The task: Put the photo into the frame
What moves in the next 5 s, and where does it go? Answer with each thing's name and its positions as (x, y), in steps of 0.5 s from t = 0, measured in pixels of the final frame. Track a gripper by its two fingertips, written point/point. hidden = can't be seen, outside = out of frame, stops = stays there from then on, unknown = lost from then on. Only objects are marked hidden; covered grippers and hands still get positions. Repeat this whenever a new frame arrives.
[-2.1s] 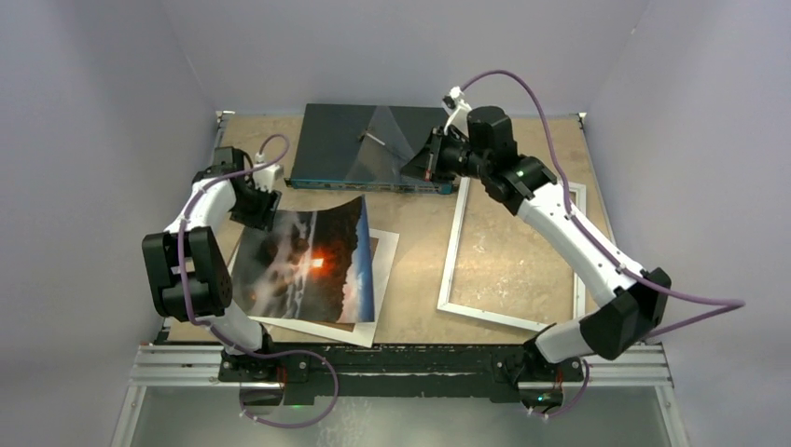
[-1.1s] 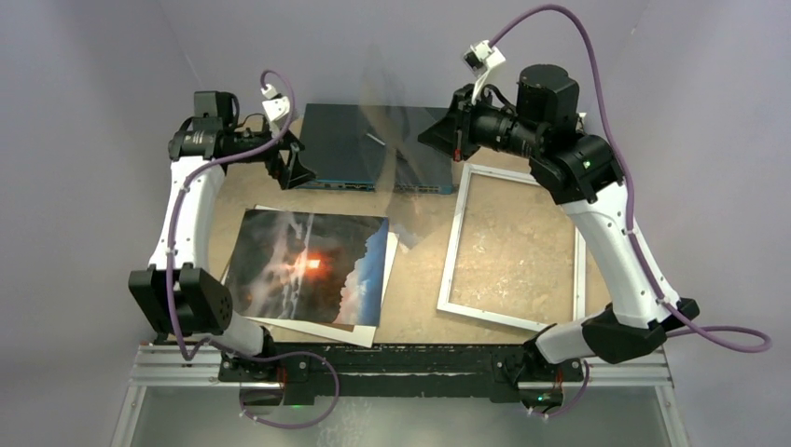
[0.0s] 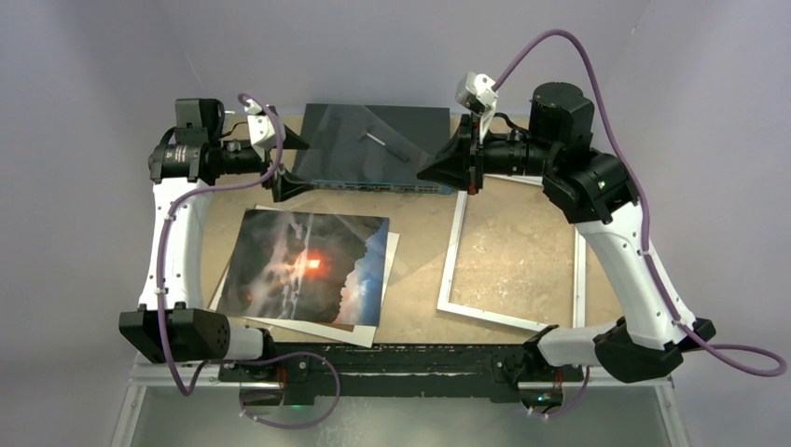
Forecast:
clear plastic sheet: (366, 148) (362, 153) (363, 164) (360, 172) (320, 226) (295, 232) (284, 240) (274, 247) stops
robot's left gripper: (312, 145)/(319, 182) (316, 160)/(318, 170) (316, 164)/(316, 165) (310, 147)/(311, 148) (259, 177)/(261, 179) (188, 201)/(199, 205) (172, 219)/(204, 228) (192, 221)/(220, 224) stops
robot's right gripper: (418, 170)/(418, 170) (404, 158)/(404, 158) (392, 158)/(410, 127) (433, 144)/(460, 125) (381, 226)/(404, 217) (354, 205)/(382, 198) (325, 238)/(350, 227) (314, 243)/(329, 236) (300, 242)/(309, 237) (307, 252)/(308, 251) (310, 255)/(310, 255)

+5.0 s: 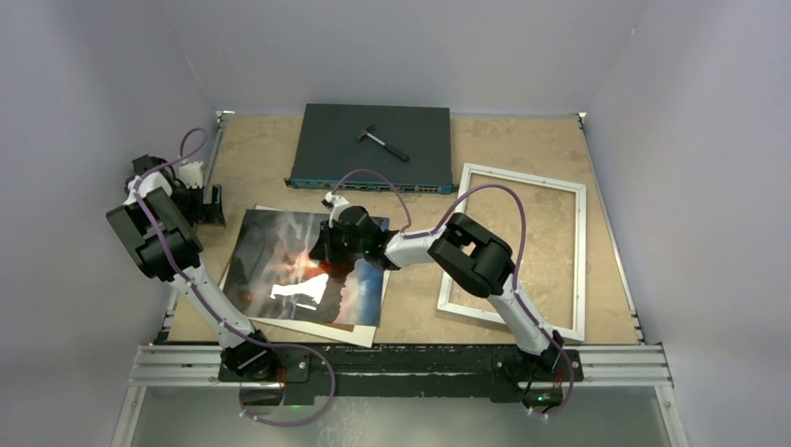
clear plastic sheet: (274, 252) (274, 252) (274, 251) (276, 249) (277, 249) (279, 249) (279, 247) (282, 240) (285, 231) (290, 228) (294, 230)
robot's left gripper: (194, 224)/(225, 224) (200, 226)/(227, 224) (202, 218)/(227, 217) (212, 221)/(229, 219) (216, 217)/(232, 216) (228, 219)/(241, 217) (224, 214)/(228, 214) (231, 212)/(231, 212) (239, 219)/(239, 219) stops
robot's right gripper: (310, 255)/(310, 255) (310, 256)/(310, 256) (310, 256)/(310, 256) (310, 257)/(310, 257) (310, 258)/(310, 258) (309, 258)/(309, 258) (310, 258)/(310, 258) (302, 231)/(309, 227) (305, 182)/(313, 164) (308, 196)/(312, 179) (315, 200)/(313, 185)

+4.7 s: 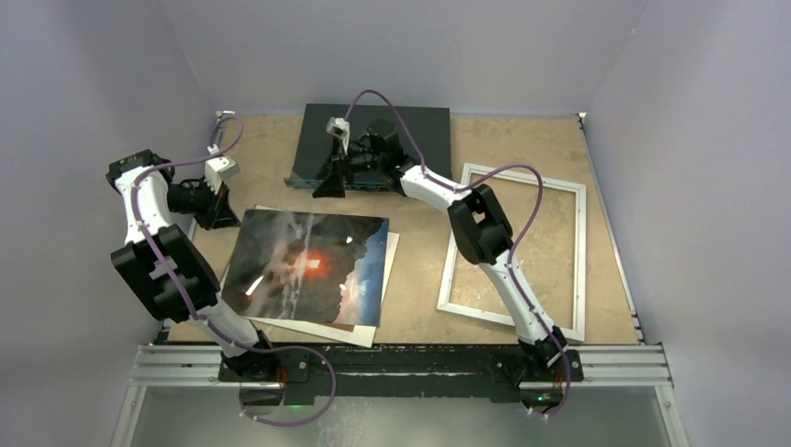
clear plastic sheet: (293, 228) (296, 231) (297, 234) (300, 235) (300, 231) (300, 225) (299, 229) (300, 232) (301, 232) (303, 233) (312, 208)
robot's left gripper: (241, 221)/(241, 222) (241, 221)/(242, 221) (243, 218)/(243, 219) (242, 216)/(242, 216) (241, 212)/(242, 213) (242, 211)/(242, 212) (242, 210)/(243, 211) (243, 210)/(243, 211) (243, 210)/(243, 210) (243, 207)/(243, 208) (236, 197)/(245, 205)
robot's right gripper: (312, 196)/(314, 180) (316, 204)/(314, 189) (320, 215)/(318, 205) (323, 217)/(322, 217) (333, 213)/(331, 209) (324, 180)/(325, 162) (323, 203)/(321, 187) (330, 213)/(324, 204) (331, 214)/(330, 213) (331, 215)/(329, 213) (323, 205)/(323, 205)

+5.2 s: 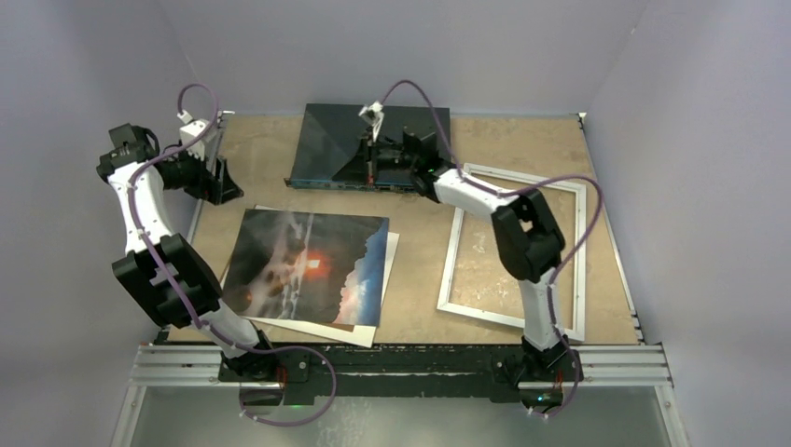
clear plastic sheet: (316, 195) (425, 187) (483, 198) (497, 216) (485, 232) (480, 240) (494, 237) stops
robot's left gripper: (220, 179)/(243, 191) (248, 156)/(276, 167) (372, 185)/(393, 205) (386, 197)/(407, 212) (384, 202)/(405, 217) (384, 205)/(404, 220) (395, 191)/(414, 209) (437, 165)/(452, 192) (449, 156)/(460, 177) (450, 158)/(456, 170) (447, 156)/(452, 166)
robot's right gripper: (333, 176)/(333, 176) (428, 142)/(428, 142) (514, 164)/(514, 164) (512, 177)/(512, 177) (507, 210)/(507, 210) (524, 216)/(524, 216) (531, 201)/(531, 201) (532, 200)/(532, 200) (527, 205)/(527, 205) (524, 208)/(524, 208) (521, 207)/(521, 207)

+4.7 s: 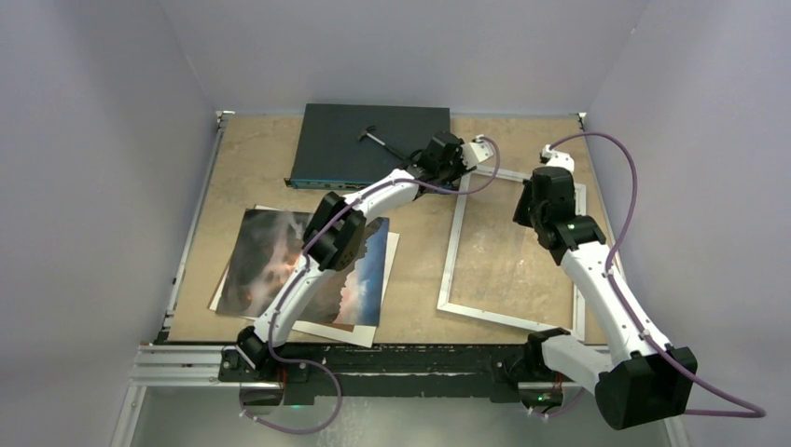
clear plastic sheet: (494, 238) (494, 238) (494, 238) (500, 231) (510, 218) (514, 209) (515, 204) (512, 205) (509, 206) (513, 205) (527, 202)
dark network switch: (372, 148) (372, 148) (363, 146) (349, 146) (344, 150) (343, 150) (343, 150) (345, 148) (347, 146) stops
small black-handled hammer: (383, 143) (383, 143) (374, 142) (358, 142) (353, 145) (351, 146) (351, 146) (354, 145) (357, 143) stops
robot's left gripper: (449, 157)/(454, 168) (447, 156)/(452, 167) (436, 157)/(439, 166) (417, 148)/(425, 164) (398, 166)/(413, 185) (407, 184)/(414, 200) (393, 229)/(394, 232) (397, 208)/(399, 211) (404, 199)/(406, 202) (404, 194)/(416, 207) (441, 223)/(453, 237)
robot's right gripper: (523, 208)/(523, 208) (520, 207)/(520, 207) (517, 206)/(517, 206) (514, 205)/(514, 205) (545, 160)/(545, 160) (548, 165)/(548, 165) (545, 166)/(545, 166) (538, 171)/(538, 171) (534, 174)/(534, 174) (539, 171)/(539, 171) (550, 166)/(550, 166)

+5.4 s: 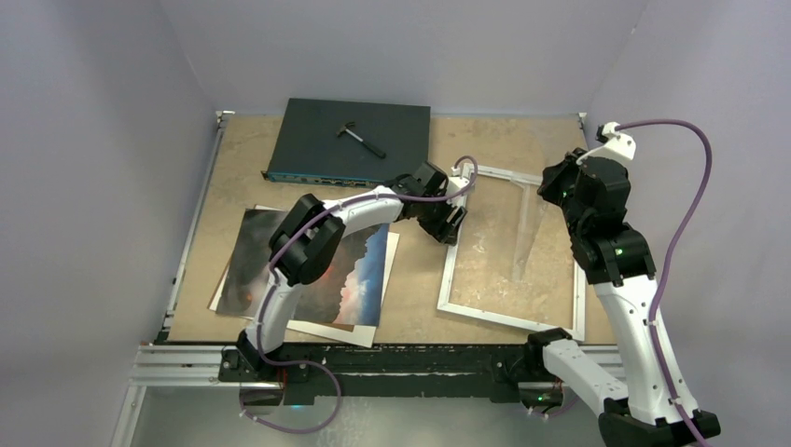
clear plastic sheet: (530, 202) (521, 201) (515, 204) (505, 206) (496, 203) (487, 200) (478, 201) (467, 235) (463, 238) (464, 242) (470, 242)
white picture frame: (518, 249) (516, 248) (507, 242) (493, 237) (489, 238) (485, 238) stops
robot's left gripper: (443, 230)/(455, 242) (449, 237)/(459, 246) (442, 223)/(449, 228) (427, 215)/(433, 218) (425, 217)/(431, 219) (402, 210)/(428, 212) (358, 153)/(382, 152) (334, 164)/(360, 163) stops
robot's right gripper: (549, 168)/(549, 168) (547, 168)/(547, 168) (540, 173)/(540, 173) (531, 174)/(531, 174) (523, 172)/(523, 172) (507, 156)/(507, 156) (485, 148)/(485, 148) (488, 204)/(488, 204) (506, 213)/(506, 213) (515, 222)/(515, 222) (520, 222)/(520, 222)

